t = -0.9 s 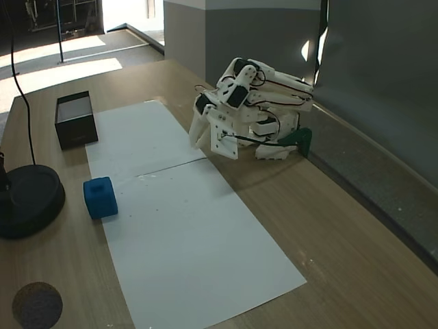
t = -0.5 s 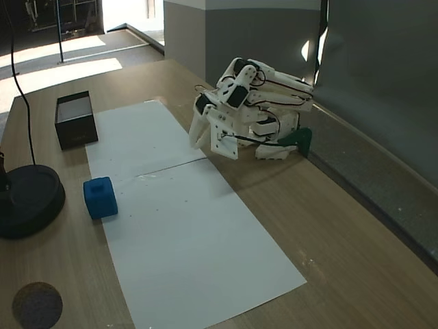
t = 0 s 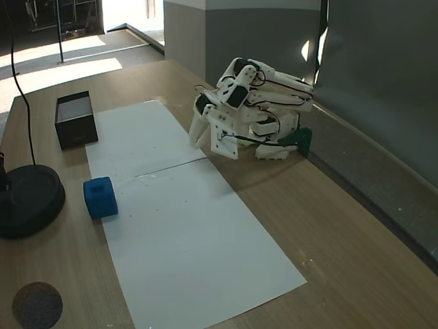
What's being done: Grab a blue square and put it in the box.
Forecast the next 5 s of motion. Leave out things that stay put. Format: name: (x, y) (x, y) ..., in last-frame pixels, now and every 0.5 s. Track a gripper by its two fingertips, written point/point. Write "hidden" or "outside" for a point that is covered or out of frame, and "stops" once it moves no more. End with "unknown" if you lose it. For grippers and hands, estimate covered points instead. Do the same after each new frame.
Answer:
blue block: (101, 198) (101, 198) (101, 198) (101, 198) (101, 198) (101, 198) (105, 196) (90, 111) (80, 73) (79, 93) (79, 113)
gripper: (194, 148)/(194, 148) (194, 148)/(194, 148) (173, 135)/(164, 127) (160, 131)/(142, 124) (122, 152)/(96, 153) (118, 185)/(92, 189) (114, 194)/(100, 196) (81, 110)/(69, 106) (82, 79)/(74, 73) (81, 100)/(72, 95) (84, 95)/(80, 92)

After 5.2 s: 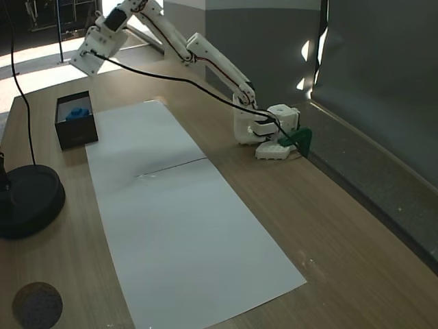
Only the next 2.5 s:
gripper: (81, 67)/(79, 66) (137, 13)/(137, 12) (191, 60)/(191, 60) (199, 72)/(198, 69) (182, 99)/(182, 99) (182, 144)/(182, 144)

